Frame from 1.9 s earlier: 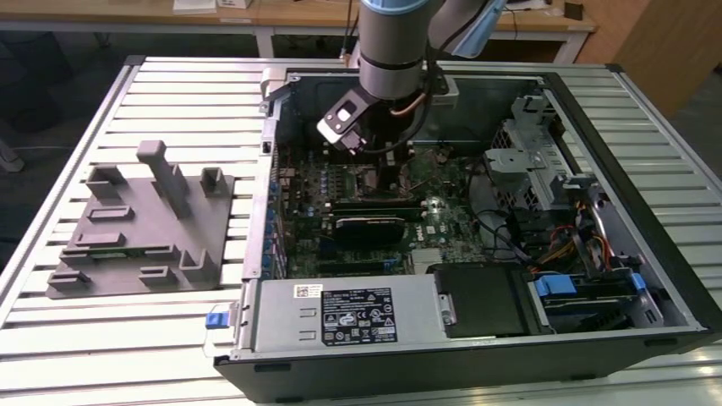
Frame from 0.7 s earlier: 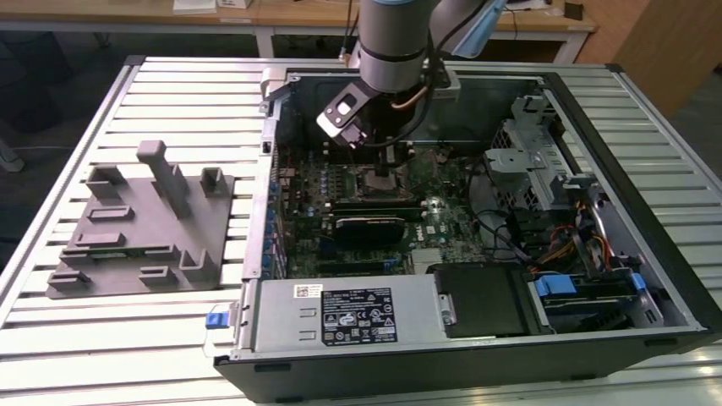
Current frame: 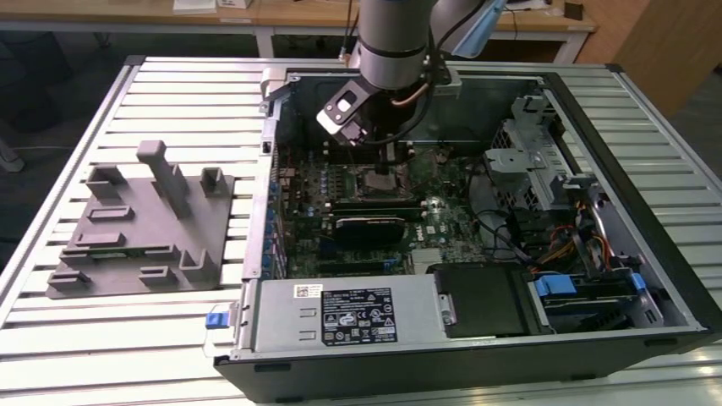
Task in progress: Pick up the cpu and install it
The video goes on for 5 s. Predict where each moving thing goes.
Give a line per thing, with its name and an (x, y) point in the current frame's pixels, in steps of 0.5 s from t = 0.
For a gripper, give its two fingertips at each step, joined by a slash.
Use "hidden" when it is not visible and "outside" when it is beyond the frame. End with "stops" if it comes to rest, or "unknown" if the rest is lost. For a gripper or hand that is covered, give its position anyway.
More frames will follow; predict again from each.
gripper: (381, 177)/(381, 176) (381, 176)/(381, 175) (381, 174)/(381, 174) (381, 172)/(381, 172) (382, 170)/(382, 170) (382, 168)/(382, 168) (382, 165)/(382, 165) (383, 161)/(383, 161) (383, 162)/(383, 162) (386, 165)/(386, 165) (397, 165)/(397, 165)

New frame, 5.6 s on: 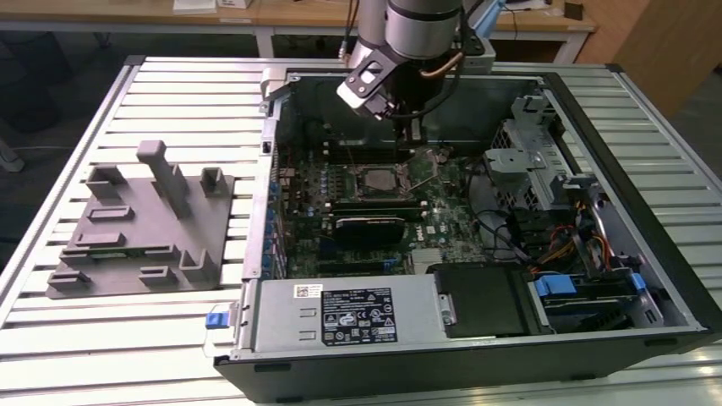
gripper: (400, 162)/(400, 161) (404, 161)/(403, 161) (411, 161)/(410, 161) (418, 161)/(417, 160) (422, 160)/(422, 160) (425, 159)/(425, 159) (430, 158)/(430, 158) (435, 157)/(435, 157) (440, 158)/(440, 157) stops

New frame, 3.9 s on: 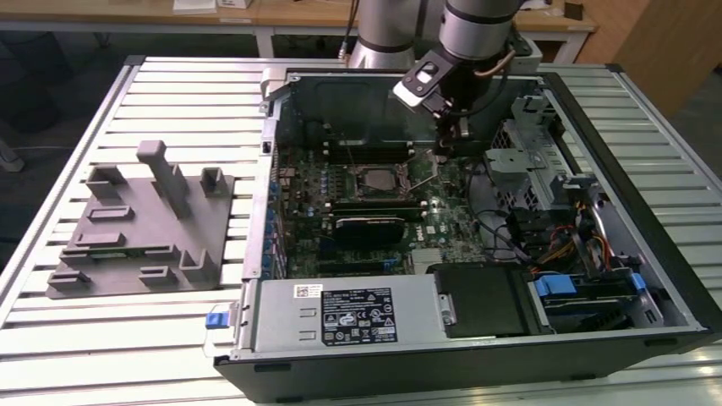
gripper: (439, 158)/(439, 157) (442, 158)/(442, 158) (443, 160)/(443, 159) (442, 162)/(442, 162) (441, 165)/(441, 164) (438, 165)/(438, 164) (433, 165)/(433, 165) (430, 165)/(430, 165) stops

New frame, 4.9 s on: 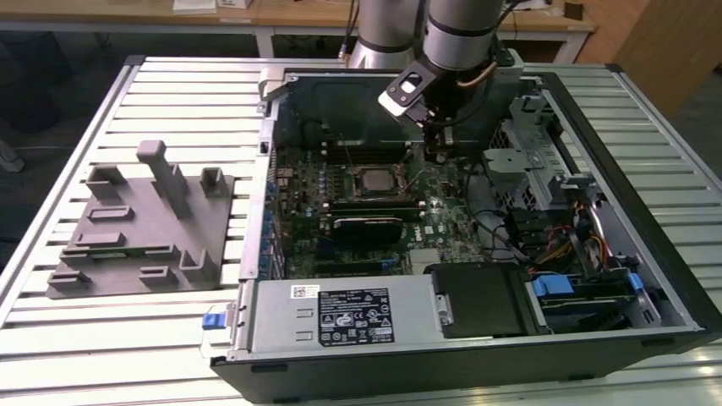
metal CPU socket load plate: (412, 166) (405, 165) (396, 167) (385, 172) (377, 176) stops
gripper: (426, 163)/(426, 163) (420, 164)/(420, 163) (414, 164)/(414, 163) (407, 164)/(407, 164) (400, 164)/(400, 164) (393, 165)/(393, 164) (387, 165)/(387, 165) (384, 166)/(384, 166) (381, 168)/(381, 168) (374, 170)/(374, 170) (368, 173)/(368, 173)

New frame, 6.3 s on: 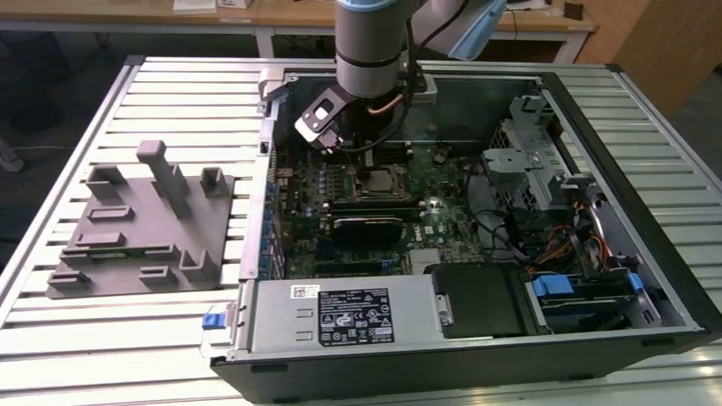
gripper: (363, 181)/(363, 180) (363, 183)/(363, 182) (363, 184)/(363, 183) (366, 184)/(366, 183) (366, 181)/(366, 181) (367, 176)/(367, 175) (368, 176)/(368, 176) (372, 176)/(372, 175) (375, 176)/(375, 175) stops

